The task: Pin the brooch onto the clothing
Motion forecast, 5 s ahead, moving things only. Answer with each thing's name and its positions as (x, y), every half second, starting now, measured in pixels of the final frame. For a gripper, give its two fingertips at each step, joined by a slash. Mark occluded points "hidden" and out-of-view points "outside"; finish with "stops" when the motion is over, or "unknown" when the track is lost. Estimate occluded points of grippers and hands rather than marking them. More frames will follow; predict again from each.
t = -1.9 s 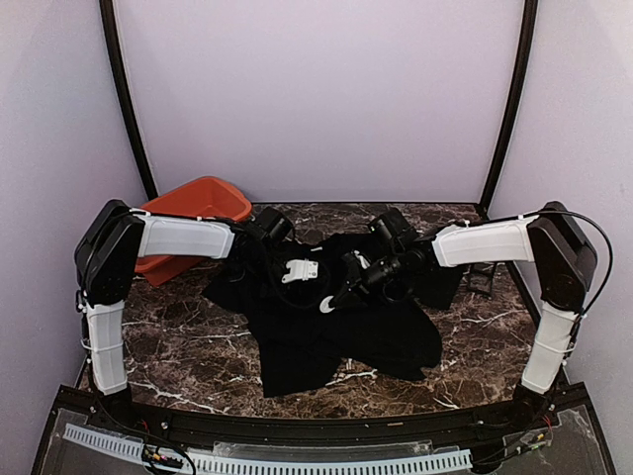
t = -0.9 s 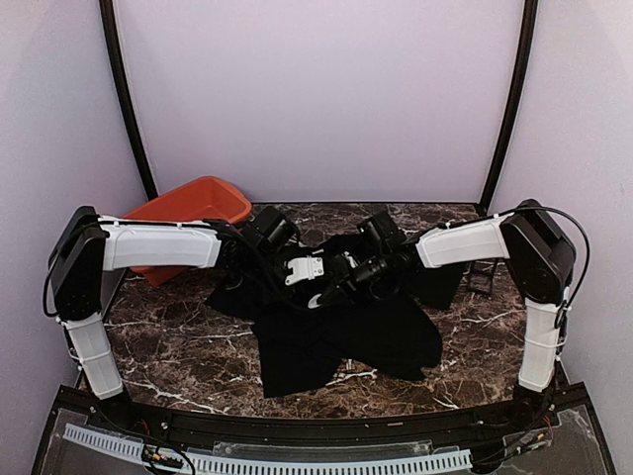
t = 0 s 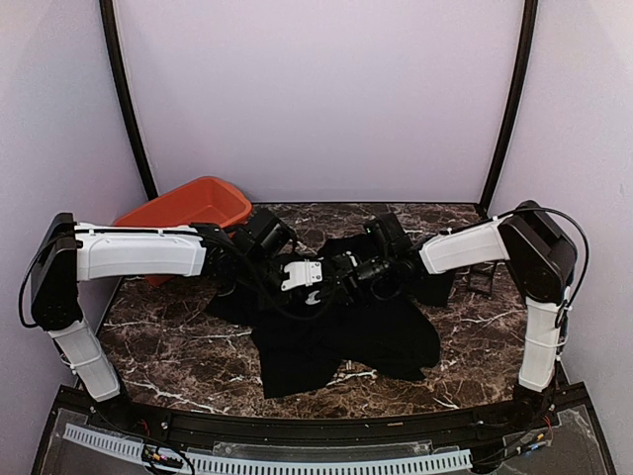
round colorful brooch with white back: (314, 298) (314, 298) (315, 298) (315, 299) (314, 303) (313, 308) (307, 312) (303, 315) (301, 317) (295, 319) (293, 320)
robot's right gripper: (318, 298)/(318, 298) (318, 297)/(318, 297) (321, 300)/(321, 300) (319, 299)/(319, 299) (317, 306)/(317, 306) (316, 309)/(316, 309) (311, 312)/(311, 312) (307, 316)/(307, 316) (304, 318)/(304, 318) (298, 320)/(298, 320) (295, 321)/(295, 321)

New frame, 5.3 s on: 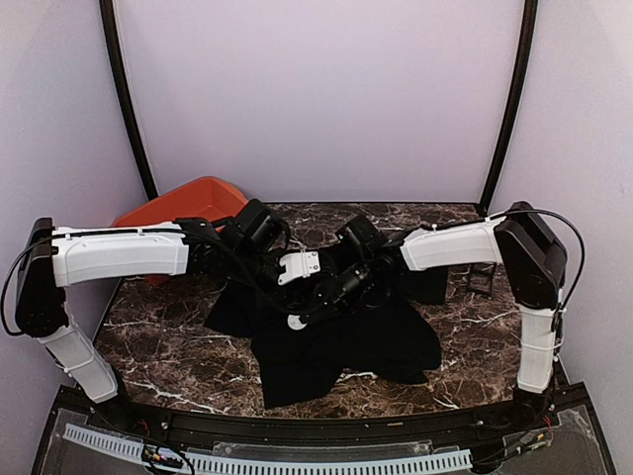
round colorful brooch with white back: (297, 321) (306, 325) (309, 321) (309, 319) stops
robot's left gripper: (301, 281)/(303, 305) (289, 263)/(297, 293) (293, 287)/(299, 308) (304, 290)/(307, 306) (304, 300)/(307, 314) (307, 301)/(309, 312) (309, 303)/(310, 312) (308, 293)/(308, 304) (310, 295)/(309, 303) stops
robot's right gripper: (302, 321)/(302, 321) (312, 324)/(312, 324) (315, 318)/(315, 318) stops

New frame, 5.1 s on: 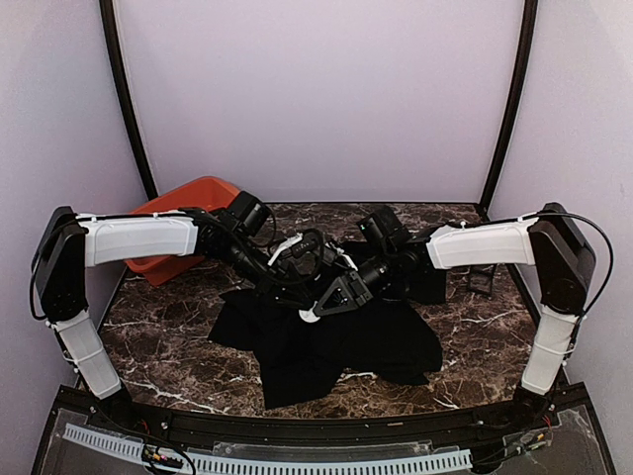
round colorful brooch with white back: (309, 315) (310, 315) (310, 316) (311, 317) (309, 314) (311, 314) (315, 318) (315, 321) (315, 324) stops
robot's left gripper: (310, 299)/(310, 307) (311, 300)/(310, 308) (312, 301)/(310, 308) (313, 302)/(312, 310) (316, 313)/(315, 322) (312, 304)/(311, 314) (311, 302)/(309, 310) (313, 307)/(312, 315) (315, 311)/(314, 319) stops
robot's right gripper: (315, 313)/(315, 313) (316, 313)/(316, 313) (316, 313)/(316, 313) (317, 314)/(317, 314) (314, 311)/(314, 311) (316, 310)/(316, 310) (322, 314)/(322, 314) (321, 317)/(321, 317) (321, 319)/(321, 319) (322, 322)/(322, 322) (324, 323)/(324, 323)

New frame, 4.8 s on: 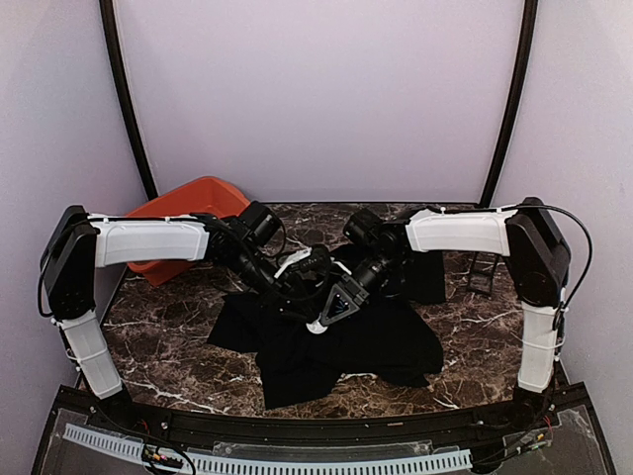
round colorful brooch with white back: (316, 327) (318, 328) (318, 329) (318, 331) (320, 334) (321, 336) (322, 338) (322, 338) (320, 336) stops
robot's left gripper: (315, 313)/(313, 320) (316, 315)/(315, 322) (318, 318)/(317, 323) (319, 319)/(318, 324) (320, 324)/(319, 329) (321, 326)/(320, 332) (321, 329)/(321, 335) (322, 328)/(322, 334) (321, 323)/(321, 335) (291, 281)/(299, 303) (255, 259)/(277, 277)
robot's right gripper: (323, 323)/(323, 323) (324, 324)/(324, 324) (325, 325)/(325, 325) (325, 326)/(325, 326) (326, 330)/(326, 330) (327, 332)/(327, 332) (327, 333)/(327, 333) (328, 334)/(328, 334) (326, 333)/(326, 333) (326, 329)/(330, 329) (349, 254)/(360, 242)

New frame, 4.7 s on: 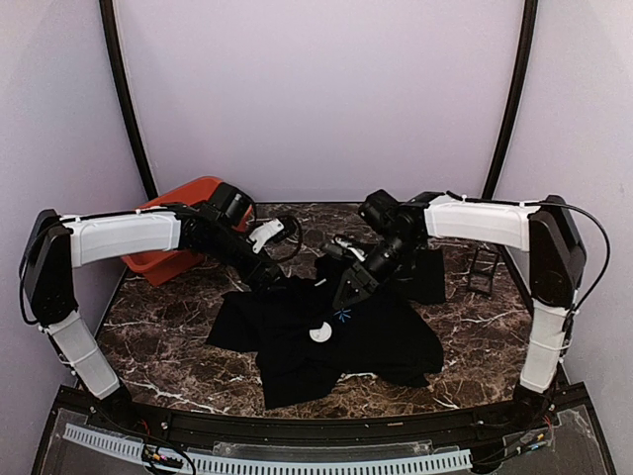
black T-shirt: (333, 321) (333, 321) (333, 321) (333, 321) (333, 320) (335, 316) (337, 294) (344, 264) (342, 245) (346, 254) (340, 274)
round colorful brooch with white back: (320, 332) (320, 332) (320, 332) (320, 332) (320, 332) (319, 322) (314, 310) (320, 289) (307, 307) (314, 292) (318, 281)
round dark gray brooch: hidden hidden hidden hidden hidden hidden (280, 260) (291, 231) (274, 232) (282, 228) (294, 234)
robot's left gripper: (272, 265)/(289, 287) (255, 264)/(277, 282) (260, 275)/(279, 291) (266, 278)/(280, 291) (278, 288)/(278, 288) (275, 272)/(275, 272) (278, 204)/(278, 204) (267, 164)/(267, 164) (249, 116)/(249, 116) (232, 98)/(232, 98) (252, 177)/(252, 177)
robot's right gripper: (336, 306)/(343, 302) (339, 245)/(348, 231) (332, 256)/(336, 240) (326, 270)/(329, 255) (327, 267)/(327, 267) (339, 245)/(339, 245) (354, 205)/(354, 205) (396, 141)/(396, 141) (428, 99)/(428, 99) (436, 91)/(436, 91) (411, 170)/(411, 170)

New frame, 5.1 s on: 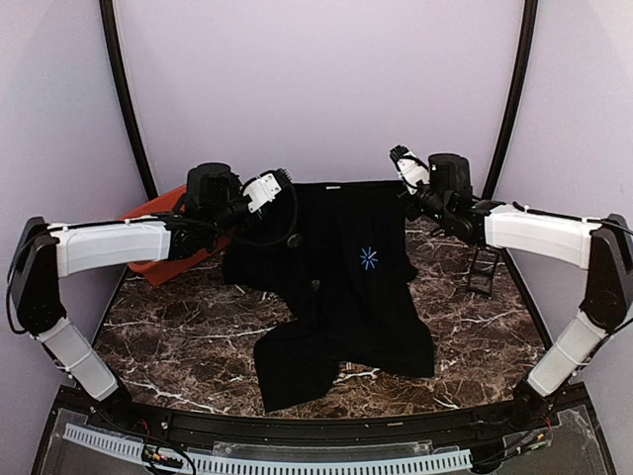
black T-shirt: (334, 280) (340, 289) (342, 295) (342, 297) (342, 297) (342, 297) (342, 298) (341, 301) (342, 305) stops
round dark gray brooch: (295, 240) (307, 248) (321, 247) (321, 247) (321, 247) (321, 247) (320, 246) (316, 243) (311, 245) (311, 245) hidden
robot's left gripper: (259, 189)/(259, 189) (282, 196)/(282, 196) (273, 186)/(284, 209) (246, 159)/(267, 186) (258, 212)/(276, 242) (263, 206)/(282, 234) (285, 218)/(300, 246) (279, 212)/(293, 240) (274, 211)/(291, 238) (264, 183)/(288, 209) (276, 259)/(292, 274)
robot's right gripper: (408, 183)/(408, 183) (398, 188)/(398, 188) (389, 191)/(409, 182) (407, 190)/(441, 180) (348, 305)/(373, 275) (361, 347)/(381, 324) (368, 366)/(387, 342) (378, 364)/(388, 356) (387, 375)/(409, 360) (379, 254)/(408, 247) (376, 232)/(381, 232)

